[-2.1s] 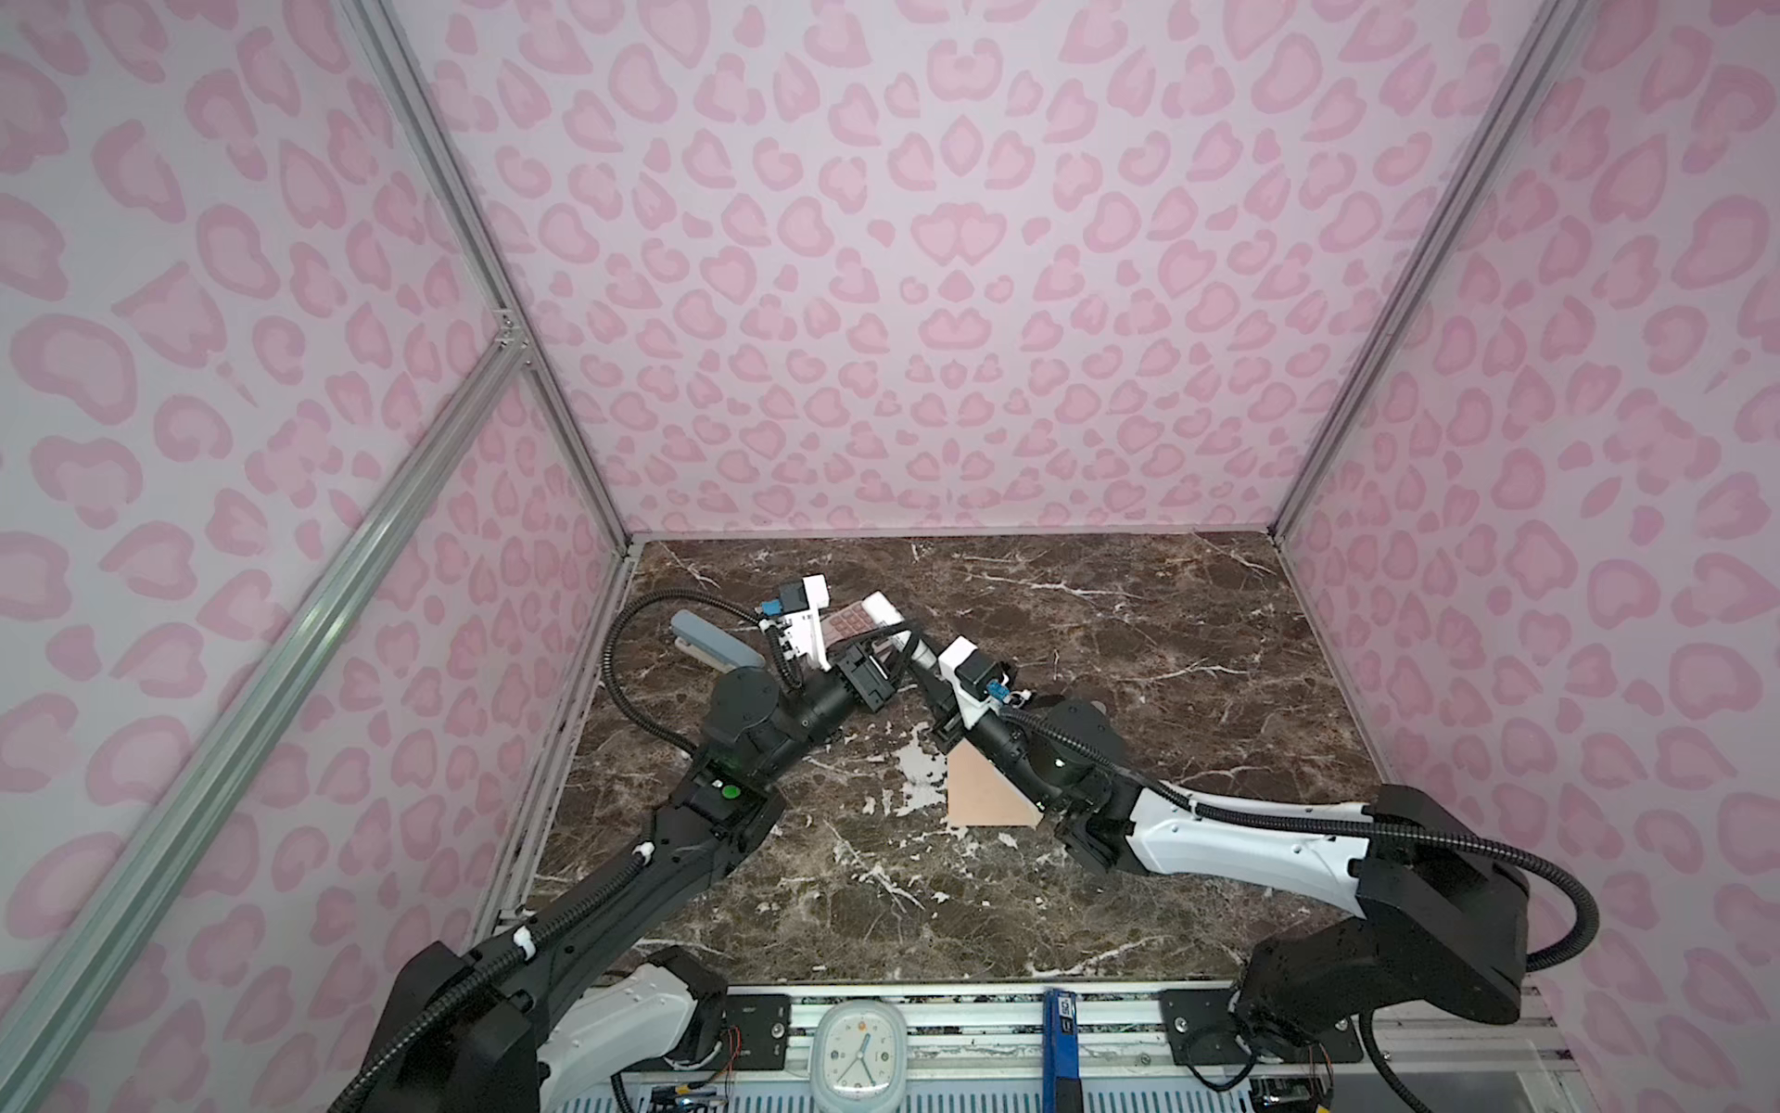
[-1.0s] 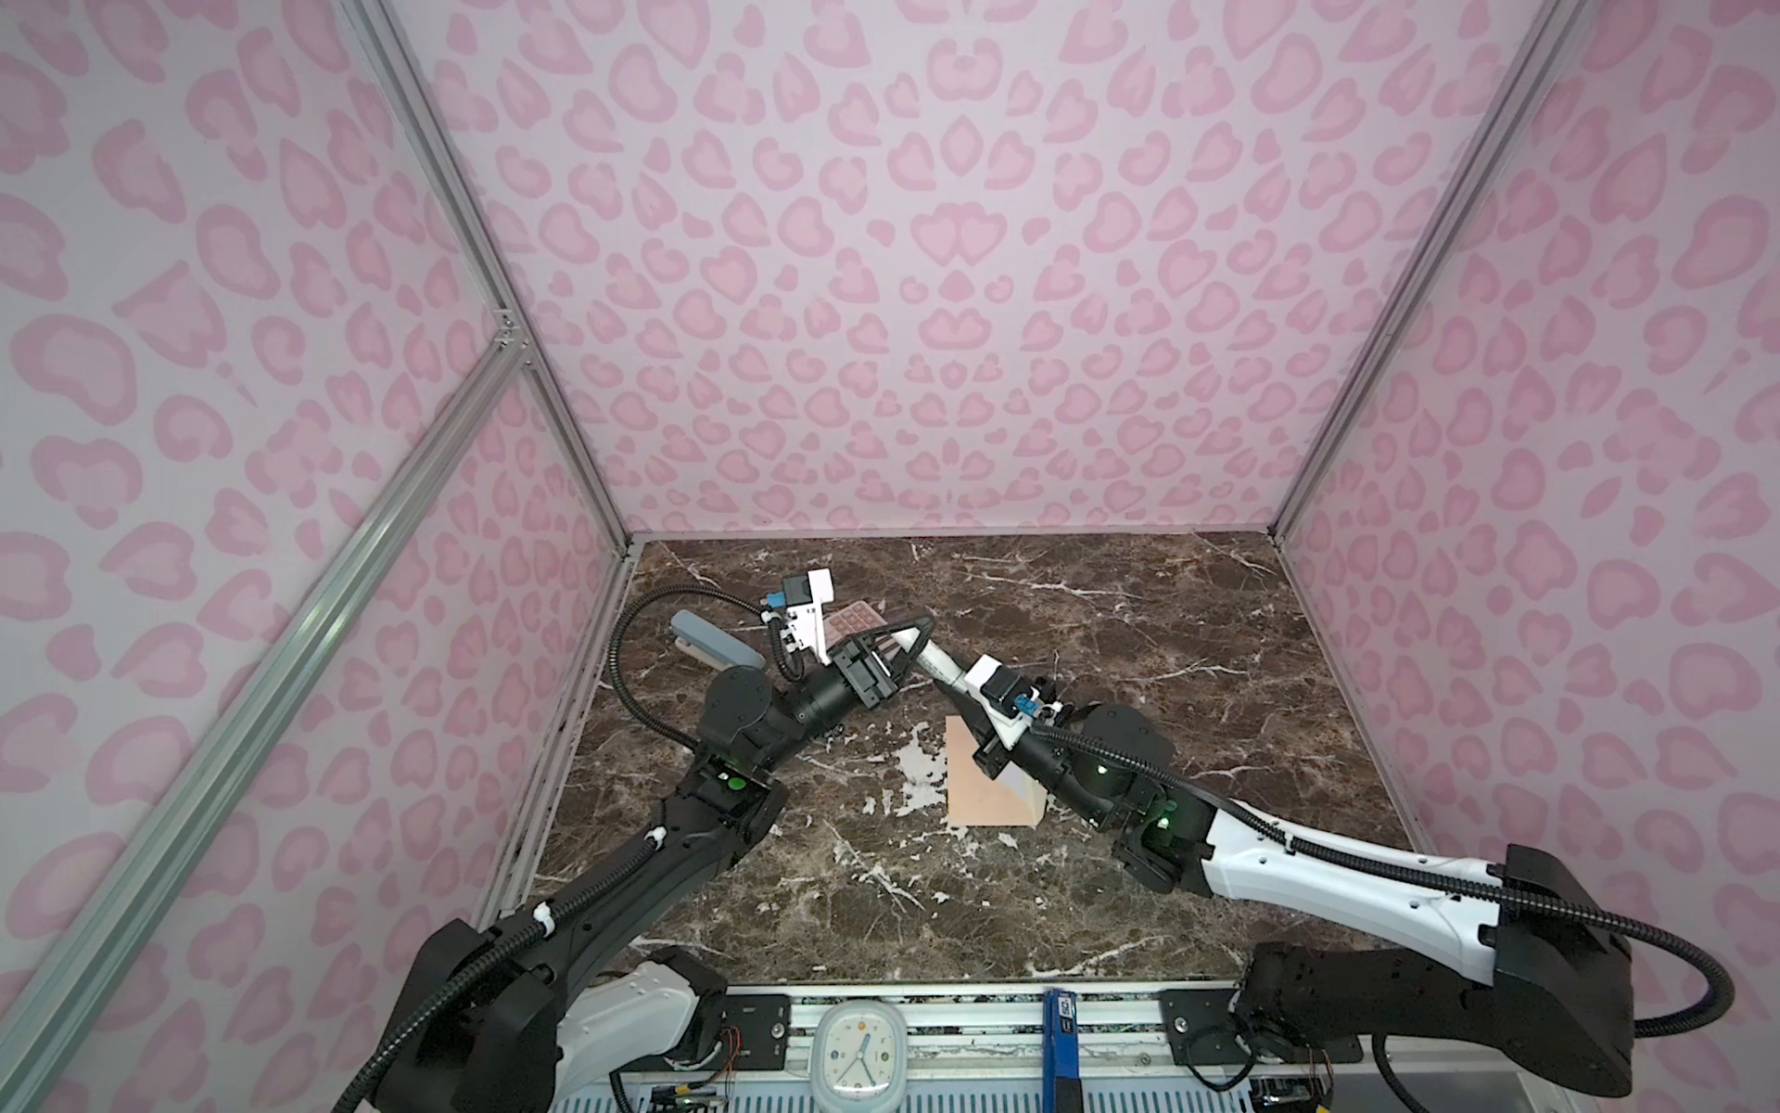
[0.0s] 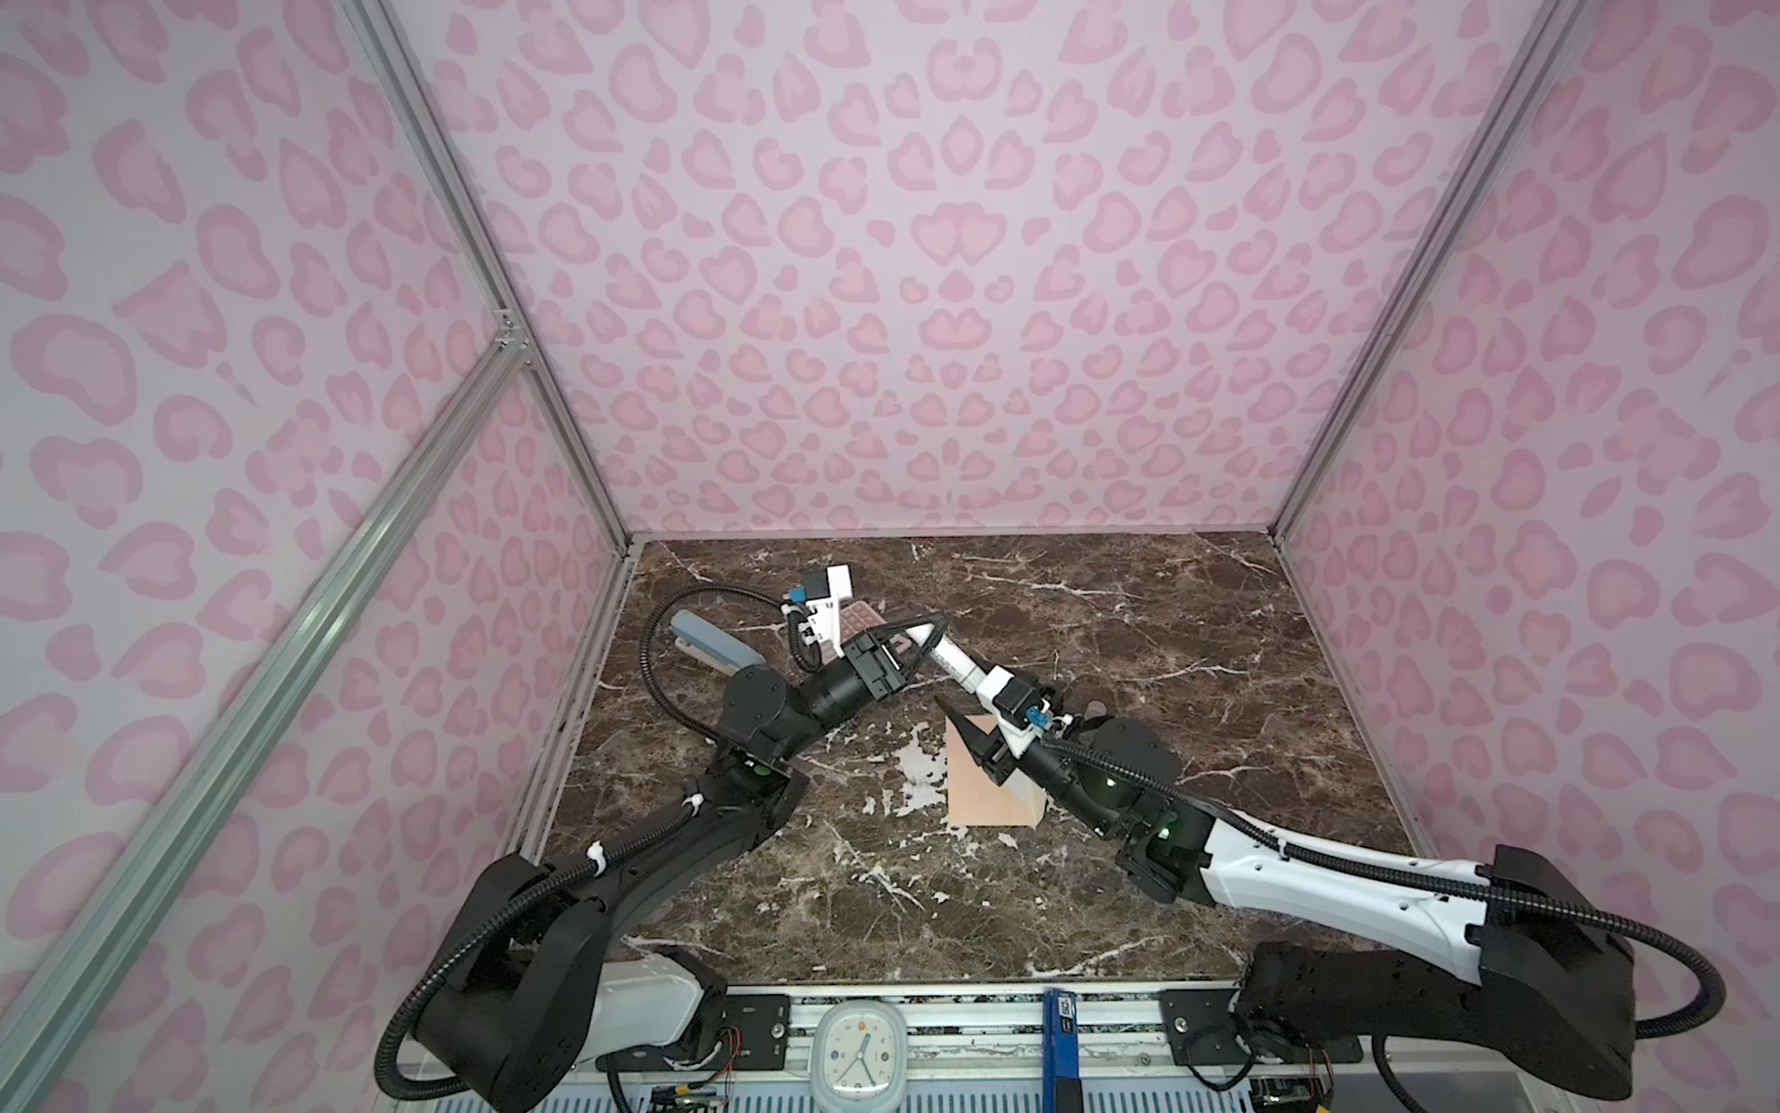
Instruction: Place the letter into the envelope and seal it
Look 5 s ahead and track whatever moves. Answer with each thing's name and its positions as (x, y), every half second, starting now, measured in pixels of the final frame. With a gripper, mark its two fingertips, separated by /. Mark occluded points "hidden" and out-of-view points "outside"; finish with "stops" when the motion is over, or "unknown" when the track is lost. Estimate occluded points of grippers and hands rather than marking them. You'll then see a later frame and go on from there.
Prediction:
white glue stick: (951, 657) (951, 655) (951, 654) (951, 654) (951, 654) (953, 656) (979, 656) (1013, 637) (1015, 620) (990, 649) (979, 680)
robot's left gripper: (944, 621)/(946, 619) (952, 624)/(954, 621) (952, 621)/(954, 618) (958, 627)/(960, 624) (958, 626)/(959, 623) (963, 631)/(964, 627) (950, 626)/(955, 620) (872, 629)/(910, 623) (918, 744)/(926, 744) (959, 801)/(960, 801) (962, 806)/(963, 806)
robot's right gripper: (937, 696)/(969, 661) (928, 672)/(954, 645) (933, 654)/(950, 637) (928, 656)/(950, 634) (934, 647)/(948, 634) (941, 653)/(958, 635) (955, 646)/(967, 634) (1016, 618)/(1030, 609) (1014, 669)/(1027, 664) (988, 711)/(1001, 708) (980, 738)/(993, 735)

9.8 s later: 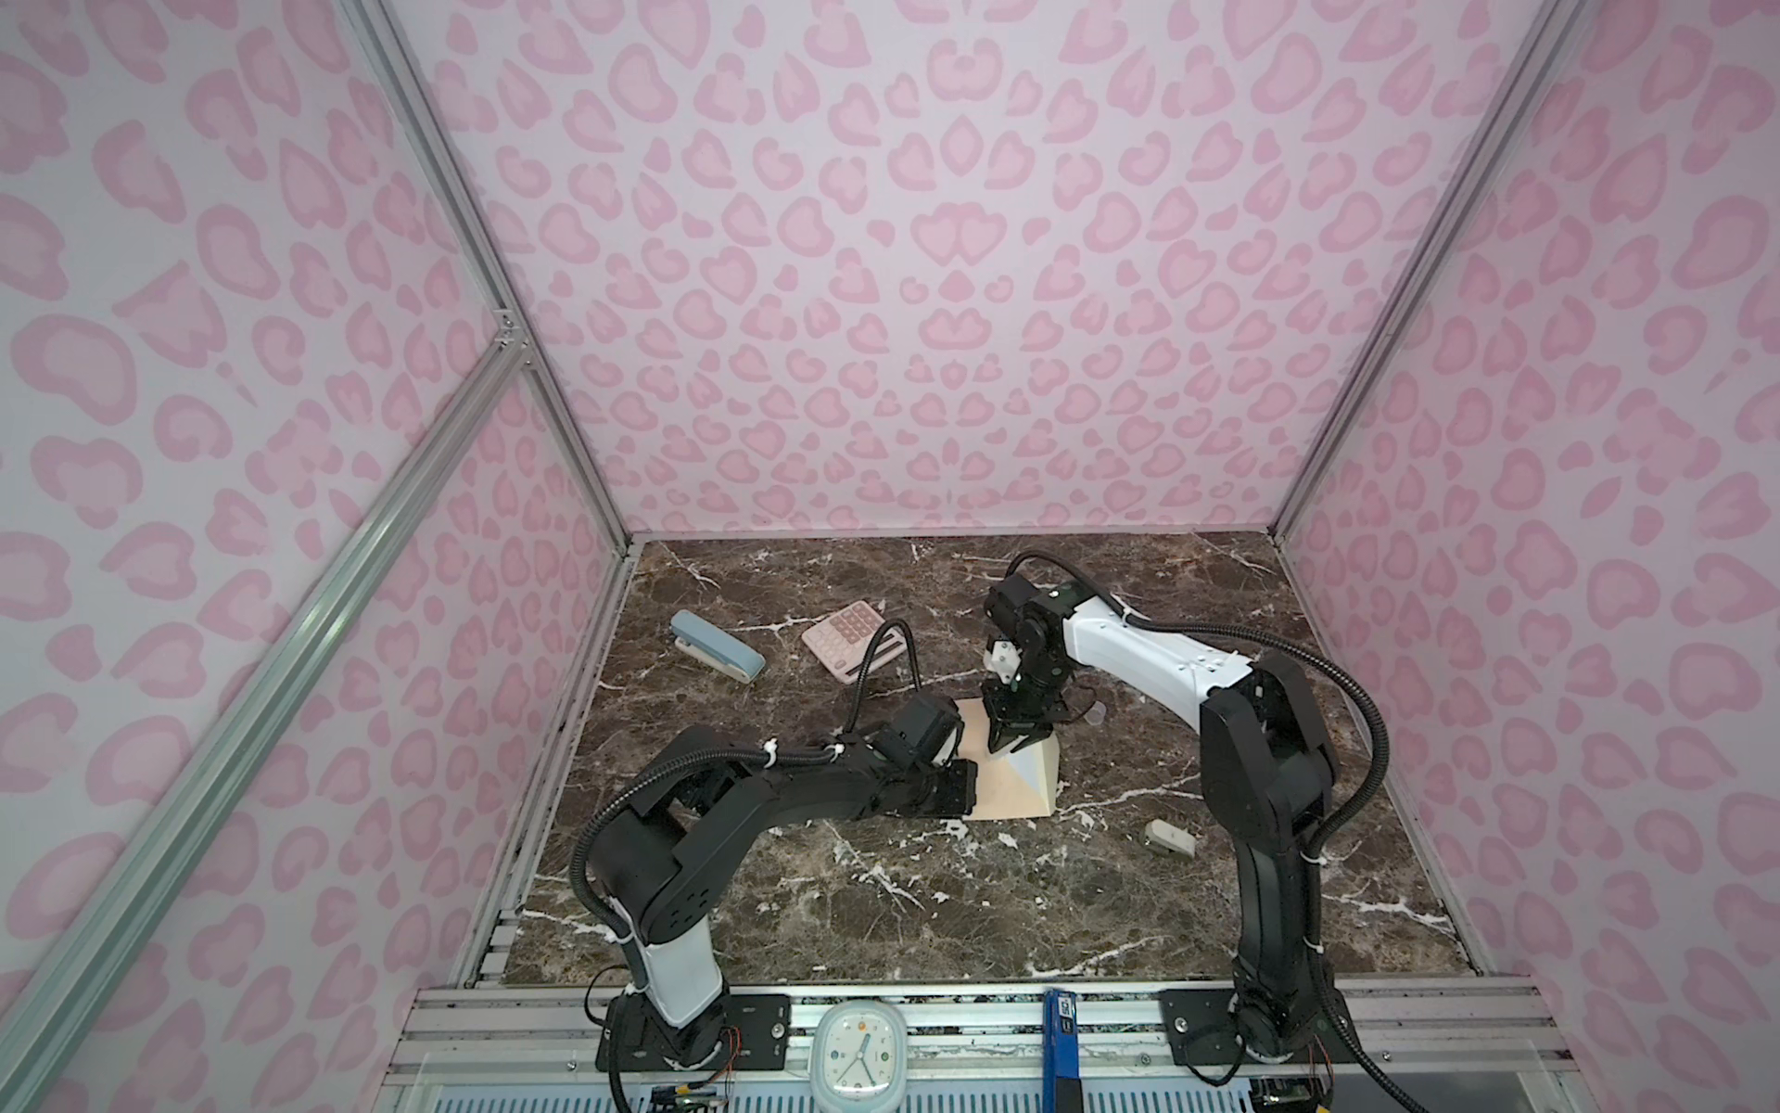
white glue stick: (1004, 676) (1023, 671) (999, 686) (982, 698) (975, 704) (973, 704) hidden hidden hidden hidden hidden

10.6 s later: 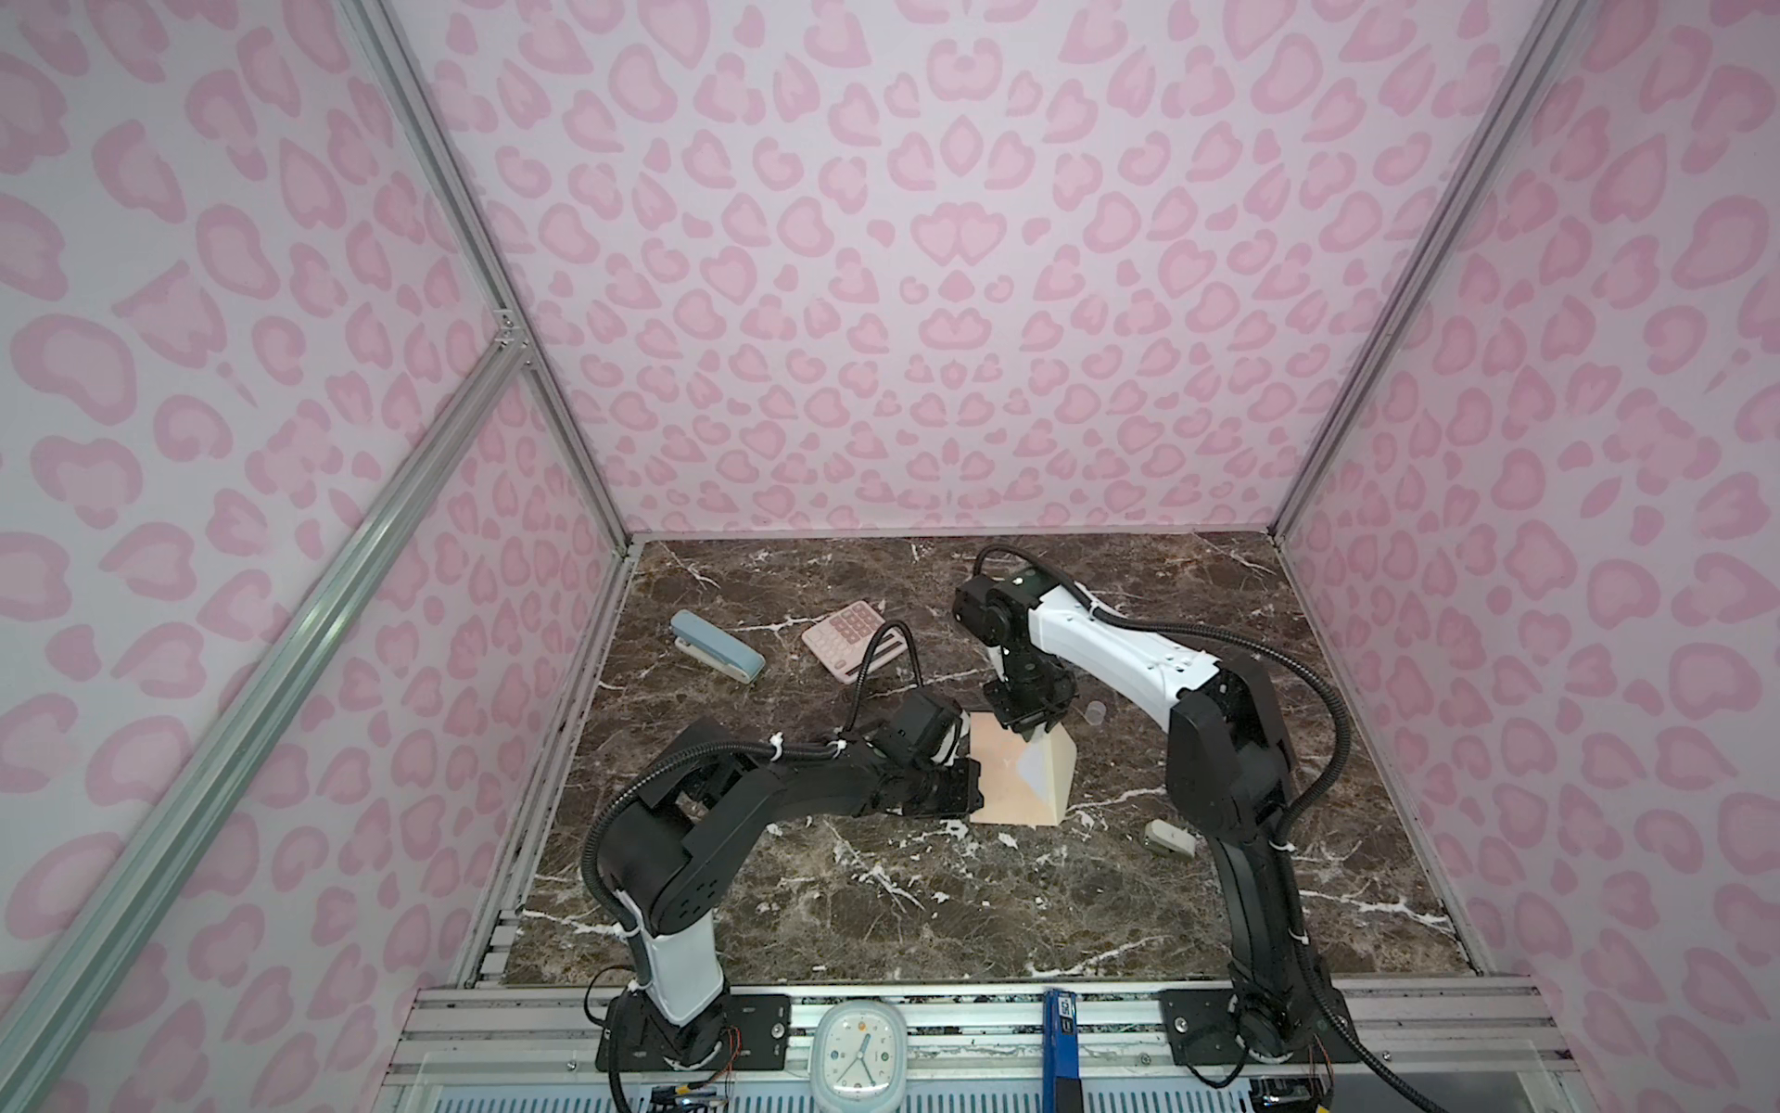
white glue stick: (1001, 676) (1074, 612) (1074, 637) (1011, 650) (993, 657) (968, 653) (956, 649) (943, 646) (934, 662) stops
robot's left gripper: (979, 802)/(981, 802) (983, 777)/(990, 776) (959, 694)/(1000, 694) (917, 647)/(956, 637) (946, 632)/(968, 622) (966, 628)/(973, 623) (956, 630)/(963, 626) (935, 612)/(947, 610) (935, 634)/(949, 637) stops
robot's right gripper: (1032, 735)/(1044, 730) (1050, 682)/(1064, 682) (1051, 629)/(1062, 631) (993, 643)/(1003, 635) (964, 644)/(976, 633) (946, 646)/(958, 634) (941, 656)/(976, 623) (951, 668)/(984, 633) (928, 686)/(947, 661) (926, 696)/(938, 678) (930, 696)/(939, 684)

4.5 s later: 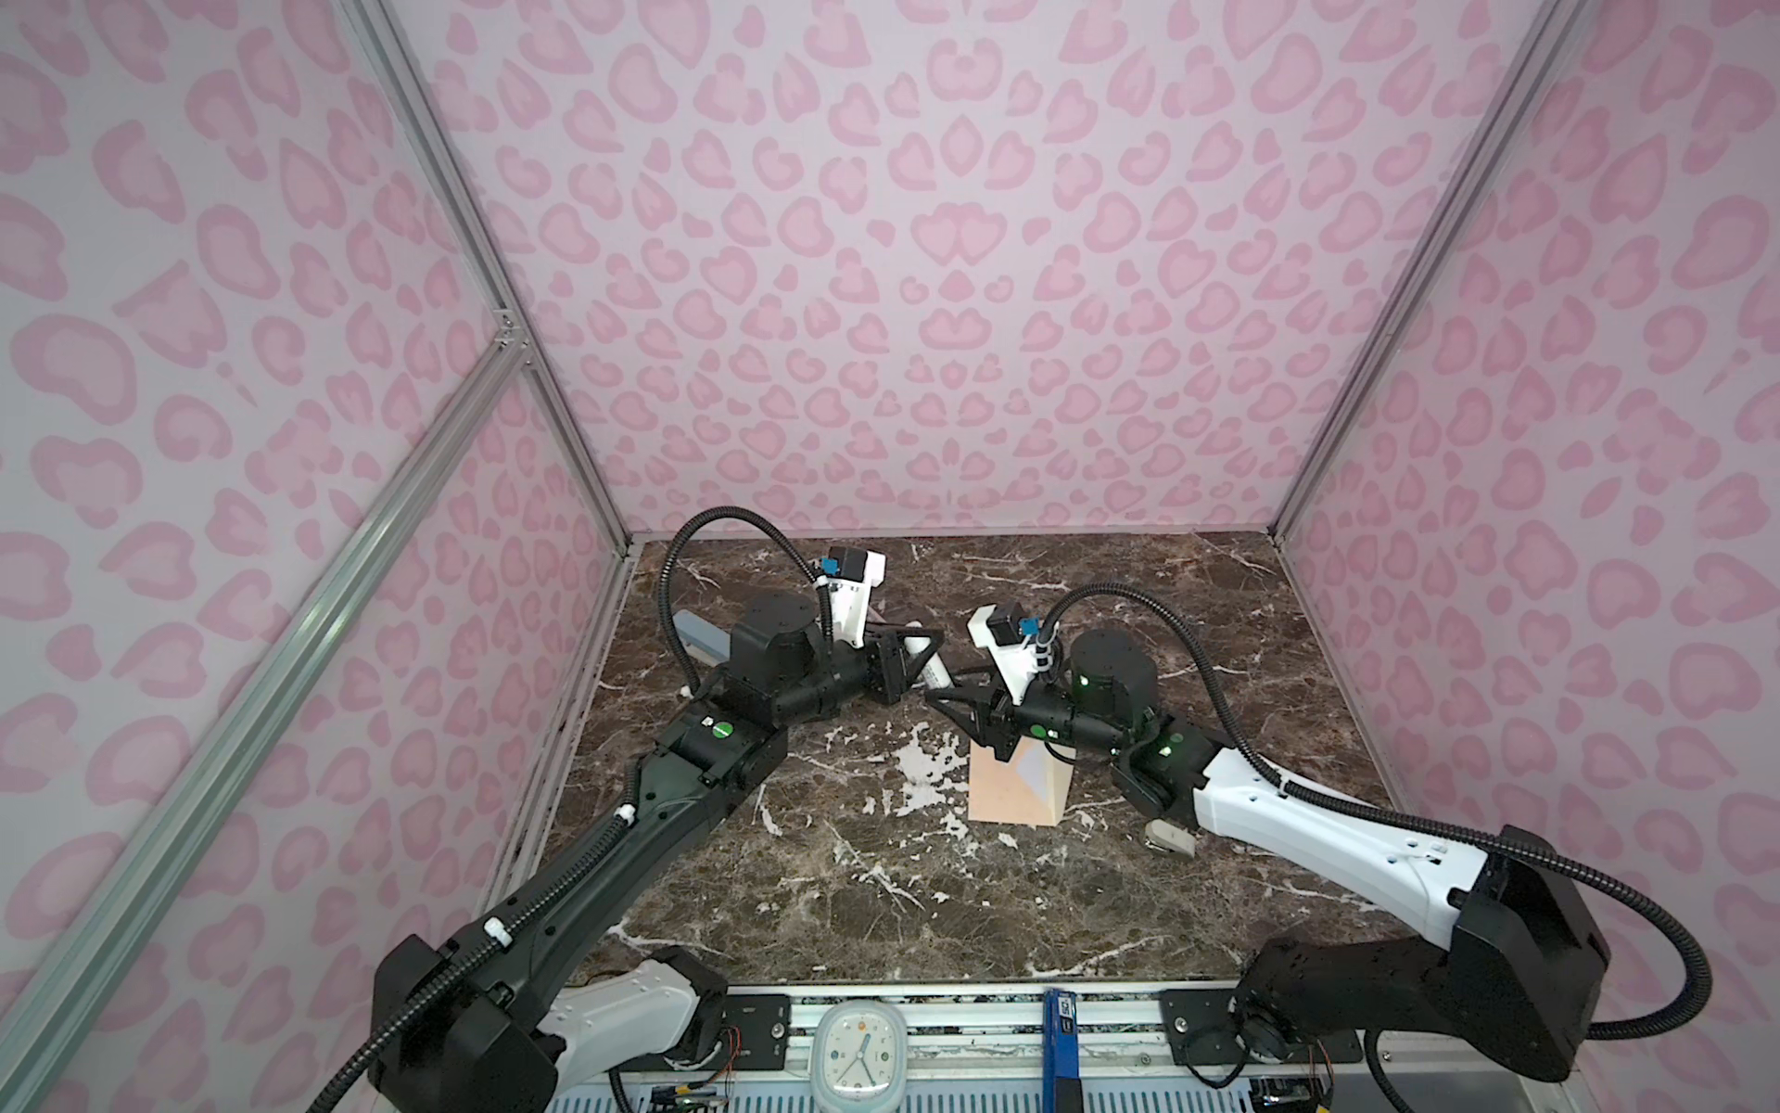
white glue stick: (929, 662) (928, 658) (925, 641) (930, 633) (932, 636) (934, 655) (959, 713) (973, 751) (972, 758) stops
robot's left gripper: (926, 631)/(941, 634) (930, 632)/(945, 635) (928, 639)/(952, 644) (929, 632)/(950, 637) (938, 631)/(947, 633) (926, 643)/(940, 644) (969, 721)/(982, 721) (975, 749)/(987, 748) (974, 760)/(986, 759) stops
robot's right gripper: (926, 696)/(938, 678) (930, 696)/(939, 684) (928, 679)/(937, 668) (929, 672)/(938, 662) (931, 682)/(955, 656) (1048, 676)/(1077, 668) (1124, 713)/(1126, 714) (1095, 750)/(1097, 751) (1054, 752)/(1055, 752) (1028, 750)/(1029, 750) (1015, 757)/(1016, 758)

